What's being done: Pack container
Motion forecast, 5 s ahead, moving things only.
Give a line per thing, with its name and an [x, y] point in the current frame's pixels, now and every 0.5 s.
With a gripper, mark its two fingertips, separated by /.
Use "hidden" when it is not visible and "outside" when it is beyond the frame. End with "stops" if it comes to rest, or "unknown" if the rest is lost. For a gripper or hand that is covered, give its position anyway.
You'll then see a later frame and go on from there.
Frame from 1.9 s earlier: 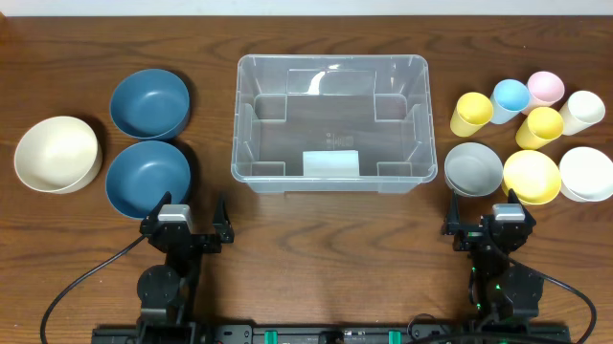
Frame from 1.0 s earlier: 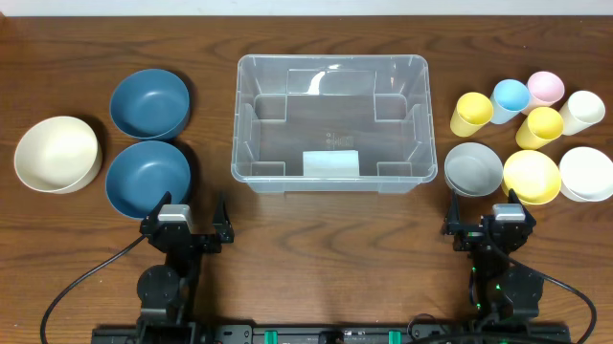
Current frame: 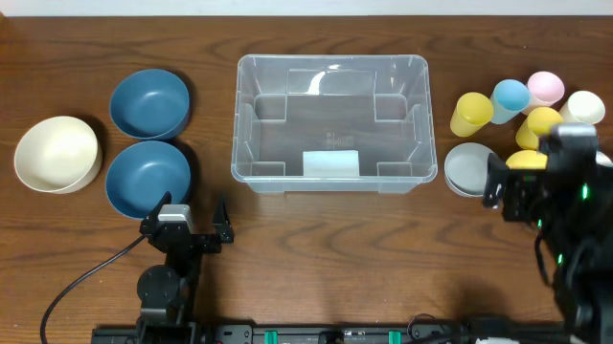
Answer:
small grey bowl: [473, 169] [473, 169] [473, 169] [473, 169] [473, 169] [471, 172] [467, 178] [484, 165] [453, 133] [380, 101] [354, 107]
robot's right gripper: [489, 154]/[557, 154] [454, 168]/[511, 160] [471, 175]/[523, 189] [495, 172]/[529, 210] [478, 179]/[501, 213] [478, 195]/[484, 204] [481, 199]/[481, 199] [503, 187]/[503, 187] [507, 131]/[507, 131] [393, 96]/[393, 96] [378, 105]/[378, 105]

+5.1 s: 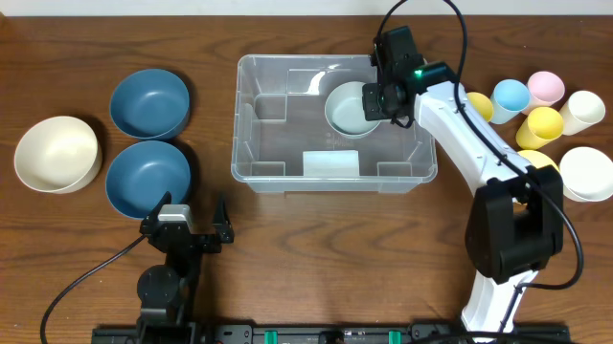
small grey bowl: [352, 110] [367, 109] [375, 111] stops
small yellow bowl: [531, 178] [531, 178] [531, 178] [531, 178] [531, 178] [531, 178] [531, 178] [528, 179] [517, 185] [506, 191] [519, 147]
robot's right gripper: [378, 105]/[378, 105] [392, 105]/[392, 105] [380, 102]/[404, 100] [367, 71]/[397, 69] [484, 84]/[532, 103] [540, 145]/[575, 174] [521, 192]/[541, 218] [527, 184]/[542, 204] [522, 196]/[533, 212] [519, 210]/[519, 210] [557, 176]/[557, 176]

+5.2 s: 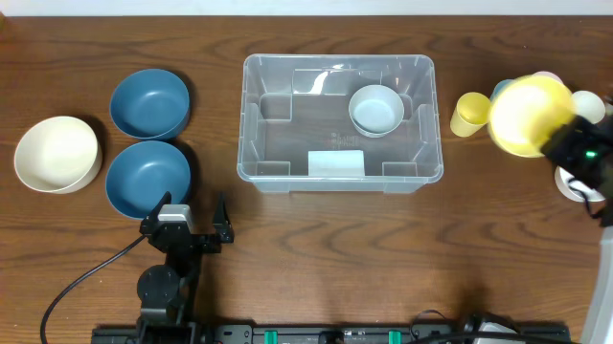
small yellow bowl: [532, 116] [401, 89] [375, 88] [373, 103] [376, 108] stops
small white bowl: [585, 174] [585, 174] [585, 174] [585, 174] [585, 174] [585, 174] [585, 174] [585, 174] [579, 175] [573, 165] [552, 145]
robot's right gripper: [548, 129]/[548, 129] [426, 82]/[426, 82] [396, 91]/[396, 91] [381, 100]/[410, 102] [389, 77]/[423, 80] [543, 117]/[580, 151] [605, 172]/outside [594, 175]/[605, 208] [583, 194]/[587, 206] [569, 208]/[569, 208] [585, 131]/[585, 131]

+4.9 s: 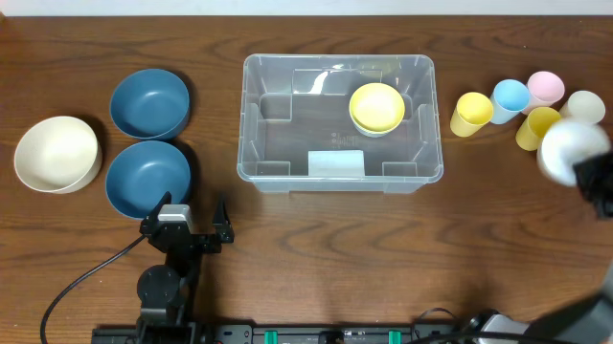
small grey bowl: [376, 111] [376, 111] [376, 111] [377, 110] [371, 109] [364, 108] [364, 109] [364, 110] [364, 110] [365, 110] [371, 109]
small yellow bowl: [376, 108] [376, 108] [376, 108] [377, 107] [371, 106] [364, 105] [364, 106] [364, 107] [364, 107] [365, 107] [371, 106]
small white bowl: [574, 152] [490, 126] [407, 100] [379, 96] [369, 100] [363, 102] [364, 103] [364, 104] [364, 104] [365, 104] [371, 104]
robot's right gripper: [584, 172]/[584, 172] [474, 81]/[474, 81] [408, 98]/[408, 98] [398, 103]/[398, 103] [381, 105]/[398, 111] [381, 54]/[403, 60] [369, 74]/[389, 75] [323, 98]/[337, 96] [312, 111]/[325, 108] [318, 112]/[332, 109] [326, 115]/[339, 112]

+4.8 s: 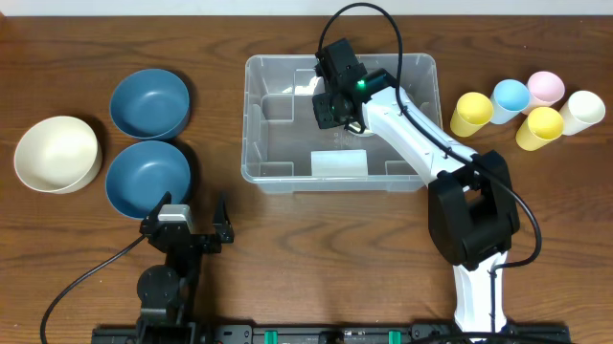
small grey bowl: [367, 110] [379, 108] [386, 108] stops
small yellow bowl: [367, 107] [380, 105] [387, 105] stops
small white bowl: [367, 104] [380, 102] [387, 102] stops
robot's right gripper: [323, 114]/[337, 111] [338, 115]/[351, 112] [345, 115]/[358, 112] [344, 105]/[360, 102] [478, 84]/[517, 100] [487, 114]/[516, 136] [476, 121]/[495, 137] [473, 138]/[482, 146] [476, 121]/[491, 134] [485, 108]/[499, 126] [476, 104]/[487, 118]

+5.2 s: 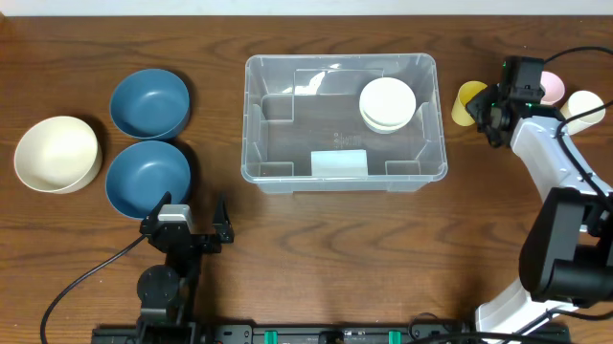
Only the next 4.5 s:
yellow cup: [472, 103] [467, 111] [447, 113] [427, 115] [399, 136] [401, 148] stops
robot's right gripper: [476, 106]/[487, 119] [475, 123]/[475, 123] [506, 102]/[506, 102] [446, 114]/[446, 114] [410, 151]/[410, 151] [417, 148]/[417, 149] [411, 150]/[415, 151] [407, 149]/[418, 150] [405, 121]/[425, 124] [476, 88]/[500, 98]

